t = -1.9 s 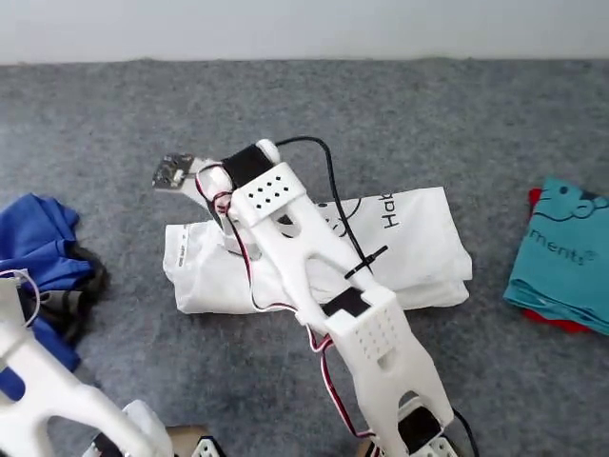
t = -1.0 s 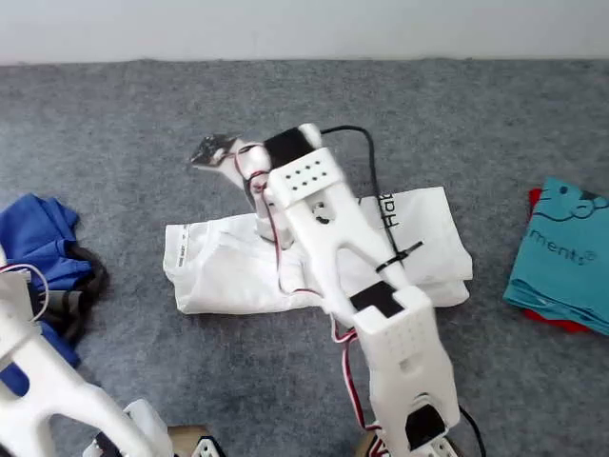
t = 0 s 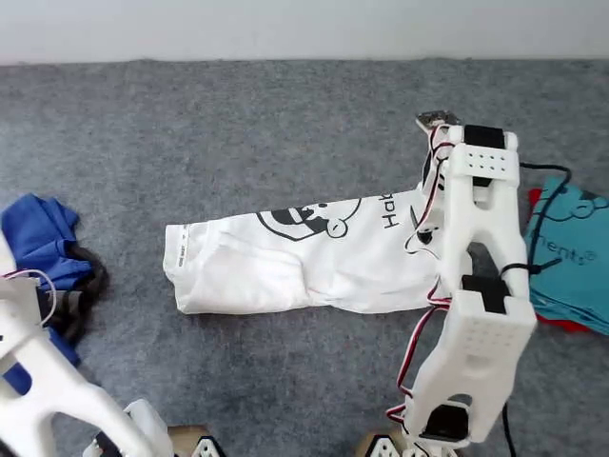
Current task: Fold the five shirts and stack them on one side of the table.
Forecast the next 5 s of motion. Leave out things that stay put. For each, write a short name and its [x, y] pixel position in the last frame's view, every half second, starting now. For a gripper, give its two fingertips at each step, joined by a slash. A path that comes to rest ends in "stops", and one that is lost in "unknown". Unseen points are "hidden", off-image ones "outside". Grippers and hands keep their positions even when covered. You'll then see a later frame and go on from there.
white printed shirt: [320, 255] [320, 255] [344, 254] [331, 254] [286, 255] [277, 260] [277, 260] [277, 261] [276, 263] stops
right gripper: [447, 268]/[443, 234] [447, 259]/[443, 246] [473, 256]/[469, 244] [414, 248]/[410, 237] [284, 255]/[278, 244] [242, 268]/[236, 255] [270, 259]/[266, 238] [281, 289]/[274, 271] [251, 269]/[245, 254] [249, 284]/[244, 269] [252, 270]/[252, 255]

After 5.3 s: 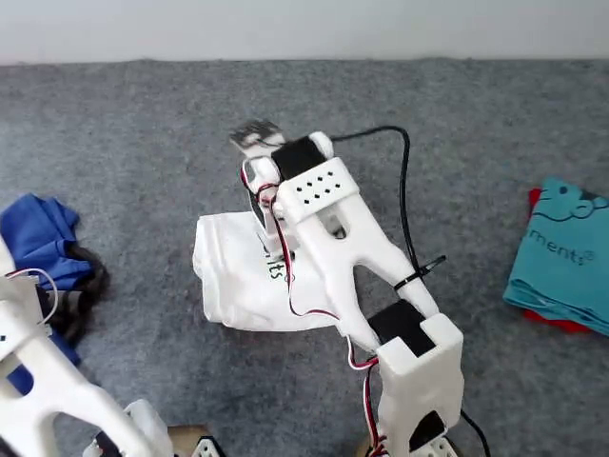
white printed shirt: [276, 267] [288, 264] [299, 261] [323, 251] [347, 235] [344, 228] [344, 228] [343, 228] [343, 228] [343, 228] [347, 229]
left gripper: [32, 329]/[15, 333] [32, 329]/[15, 333] [32, 329]/[15, 333] [32, 329]/[15, 333] [32, 329]/[15, 333] [35, 326]/[18, 330] [40, 322]/[23, 326] [42, 323]/[25, 327] [48, 326]/[30, 329] stops
right gripper: [291, 261]/[297, 246] [317, 266]/[321, 251] [342, 271]/[345, 256] [375, 254]/[376, 239] [397, 212]/[397, 198] [391, 197]/[394, 183] [385, 228]/[390, 215] [370, 283]/[379, 269] [362, 263]/[383, 254] [349, 230]/[382, 232] [346, 223]/[375, 228]

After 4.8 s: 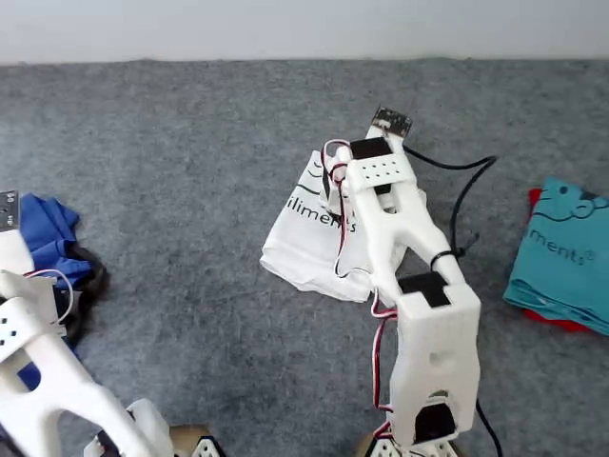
white printed shirt: [343, 228] [354, 232] [389, 229] [505, 208] [573, 216] [585, 240] stops
left gripper: [48, 326]/[30, 329] [48, 326]/[30, 329] [48, 326]/[30, 329] [48, 326]/[30, 329] [48, 326]/[31, 329] [49, 326]/[32, 329] [67, 318]/[49, 322] [70, 316]/[53, 320] [70, 316]/[53, 320] [75, 316]/[53, 321] [86, 321]/[43, 328]
right gripper: [339, 223]/[373, 228] [356, 224]/[378, 227] [394, 217]/[408, 219] [512, 189]/[525, 191] [582, 196]/[596, 200] [591, 223]/[607, 227] outside outside outside outside outside

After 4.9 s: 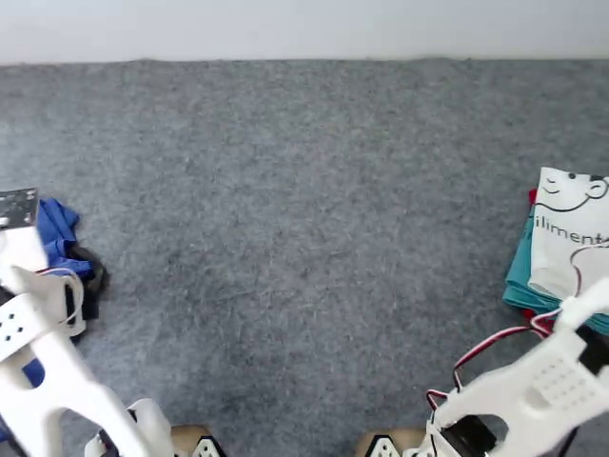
blue shirt: [29, 290] [29, 290] [29, 290] [29, 290] [29, 290] [29, 288] [33, 282] [59, 288] [58, 300] [54, 307] [52, 308]
left gripper: [91, 316]/[50, 324] [63, 341]/[19, 343] [52, 337]/[14, 341] [43, 334]/[12, 340] [45, 340]/[27, 344] [40, 311]/[27, 315] [52, 234]/[37, 236] [169, 220]/[154, 217] [169, 278]/[154, 275] [152, 320]/[128, 318] [155, 334]/[116, 328]
right gripper: outside outside outside [587, 319]/[598, 314] [580, 321]/[591, 316] [577, 322]/[588, 316] [577, 322]/[588, 316] [577, 322]/[588, 316] [563, 329]/[575, 322] [544, 329]/[558, 321] [535, 326]/[550, 318]

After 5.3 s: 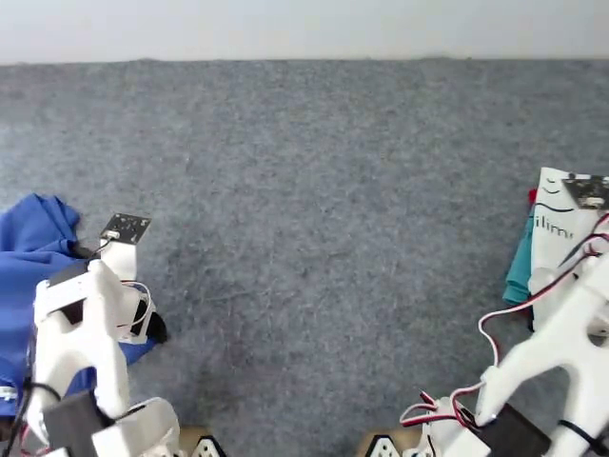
blue shirt: [52, 308] [50, 303] [40, 271] [78, 226] [120, 257] [128, 278] [126, 283] [124, 284] [124, 285] [125, 282] [134, 268]
left gripper: [160, 338]/[112, 328] [133, 314]/[116, 312] [76, 228]/[61, 227] [146, 117]/[128, 119] [224, 155]/[208, 152] [124, 220]/[109, 218] [61, 279]/[46, 281] [54, 296]/[40, 299] [55, 300]/[42, 303] [64, 284]/[49, 286] [68, 213]/[53, 214]
right gripper: [535, 326]/[550, 318] [535, 326]/[550, 318] [535, 326]/[550, 318] [522, 334]/[537, 324] [504, 329]/[520, 320] [392, 311]/[405, 297] [298, 302]/[302, 282] [250, 313]/[248, 290] [233, 316]/[227, 296] [252, 297]/[247, 285] [291, 239]/[287, 227]

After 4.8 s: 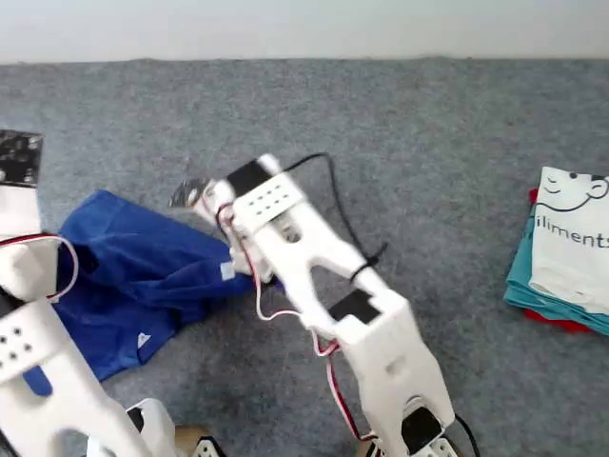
blue shirt: [127, 279] [155, 237] [207, 196] [253, 209] [266, 255] [290, 240] [290, 205] [293, 218] [295, 246] [299, 260] [300, 264]
left gripper: [76, 259]/[61, 261] [53, 152]/[52, 163] [21, 95]/[38, 121] [18, 91]/[33, 116] [63, 81]/[84, 109] [143, 63]/[156, 84] [160, 23]/[171, 44] [168, 87]/[179, 103] [183, 172]/[191, 168] [193, 257]/[199, 245] [193, 300]/[200, 282]
right gripper: [268, 282]/[263, 270] [331, 188]/[325, 184] [431, 124]/[420, 140] [501, 115]/[486, 139] [457, 169]/[445, 181] [453, 131]/[442, 143] [457, 84]/[445, 97] [452, 133]/[442, 143] [443, 201]/[437, 195] [445, 244]/[439, 233] [445, 262]/[440, 251]

